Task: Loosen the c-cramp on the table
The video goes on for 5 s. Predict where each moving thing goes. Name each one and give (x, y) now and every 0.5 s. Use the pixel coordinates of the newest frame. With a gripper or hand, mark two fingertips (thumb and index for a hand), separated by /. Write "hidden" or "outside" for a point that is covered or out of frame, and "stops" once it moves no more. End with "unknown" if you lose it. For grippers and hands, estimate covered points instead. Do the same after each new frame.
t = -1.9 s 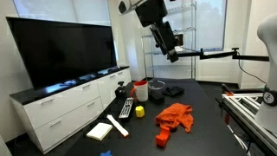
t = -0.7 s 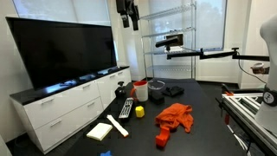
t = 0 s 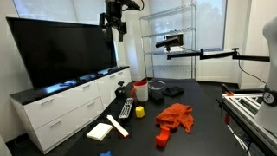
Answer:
operator's hand: outside (265, 68)/(262, 70) (261, 69)/(258, 71) (259, 73)/(255, 75) (258, 74)/(254, 76) (267, 66)/(265, 68) (264, 68)/(260, 69) (260, 69)/(255, 70) (259, 70)/(254, 72) (258, 70)/(254, 72) (260, 65)/(255, 66)
gripper: (121, 41)/(108, 38) (120, 53)/(109, 55) (123, 60)/(113, 62) (125, 63)/(115, 66) (125, 68)/(115, 72) (125, 69)/(114, 73) (122, 77)/(111, 82) (124, 79)/(113, 84) (127, 78)/(117, 83) (124, 82)/(113, 87) (126, 81)/(114, 85)

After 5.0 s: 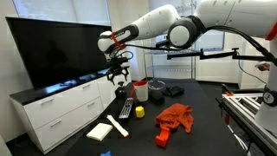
gripper: (126, 81)/(114, 85) (122, 81)/(111, 84) (123, 84)/(112, 87) (123, 83)/(112, 87) (123, 82)/(112, 85) (124, 82)/(113, 86) (123, 83)/(117, 85) (123, 83)/(118, 85) stops

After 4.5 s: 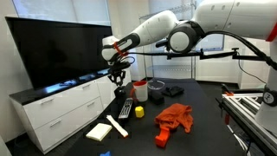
gripper: (121, 83)/(117, 85) (120, 83)/(117, 86) (119, 84)/(116, 86) (118, 84)/(116, 87) (118, 84)/(116, 88) (116, 80)/(109, 85) (117, 76)/(108, 79) (124, 68)/(115, 72) (124, 76)/(115, 80) (125, 76)/(115, 80) (124, 78)/(114, 83)

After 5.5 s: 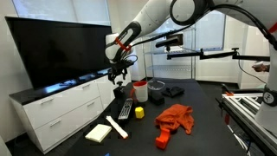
operator's hand: (257, 66)/(252, 67) (257, 66)/(252, 67) (258, 65)/(253, 67) (258, 65)/(253, 66) (258, 65)/(253, 66) (258, 65)/(253, 66) (258, 63)/(254, 64) (260, 62)/(255, 63) (259, 62)/(255, 63) (260, 63)/(255, 64) (261, 64)/(256, 65)
gripper: (124, 79)/(114, 84) (123, 80)/(114, 85) (121, 82)/(116, 85) (120, 82)/(116, 85) (119, 83)/(116, 86) (119, 83)/(117, 86) (118, 80)/(117, 84) (119, 75)/(114, 79) (121, 76)/(112, 80) (122, 77)/(112, 81) (124, 79)/(114, 83)

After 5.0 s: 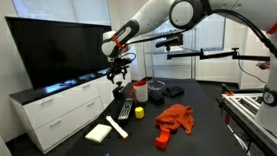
gripper: (124, 79)/(114, 83) (125, 80)/(115, 85) (123, 83)/(118, 85) (122, 83)/(118, 85) (122, 82)/(119, 85) (122, 82)/(120, 84) (121, 82)/(121, 84) (120, 80)/(120, 84) (119, 79)/(119, 83) (119, 74)/(117, 78) (117, 64)/(113, 68)

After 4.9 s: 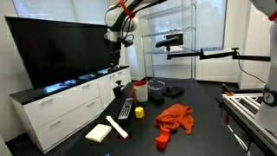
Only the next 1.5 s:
gripper: (117, 65)/(113, 68) (120, 64)/(114, 68) (139, 69)/(135, 75) (146, 65)/(143, 71)

